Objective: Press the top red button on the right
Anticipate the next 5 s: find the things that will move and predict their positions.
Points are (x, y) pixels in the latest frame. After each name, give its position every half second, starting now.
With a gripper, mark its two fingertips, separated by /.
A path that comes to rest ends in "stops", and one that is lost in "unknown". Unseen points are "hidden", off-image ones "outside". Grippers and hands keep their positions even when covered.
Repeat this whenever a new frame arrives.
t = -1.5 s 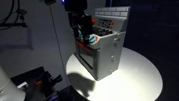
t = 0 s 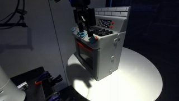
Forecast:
black robot gripper: (81, 32)/(90, 37) (89, 30)/(97, 33) (96, 27)/(103, 30) (99, 27)/(106, 29) (101, 27)/(108, 28) (102, 28)/(108, 29) (104, 27)/(112, 29) (106, 26)/(114, 28) (108, 25)/(115, 26) (109, 24)/(117, 25) (110, 23)/(118, 25)

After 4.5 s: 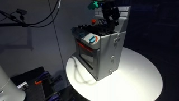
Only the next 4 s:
black robot gripper: (109, 24)/(117, 25) (110, 23)/(118, 25) (110, 23)/(118, 25) (111, 23)/(119, 25) (111, 23)/(119, 25) (111, 23)/(120, 25) (110, 22)/(117, 24) (101, 20)/(108, 20) (89, 13)/(96, 12)

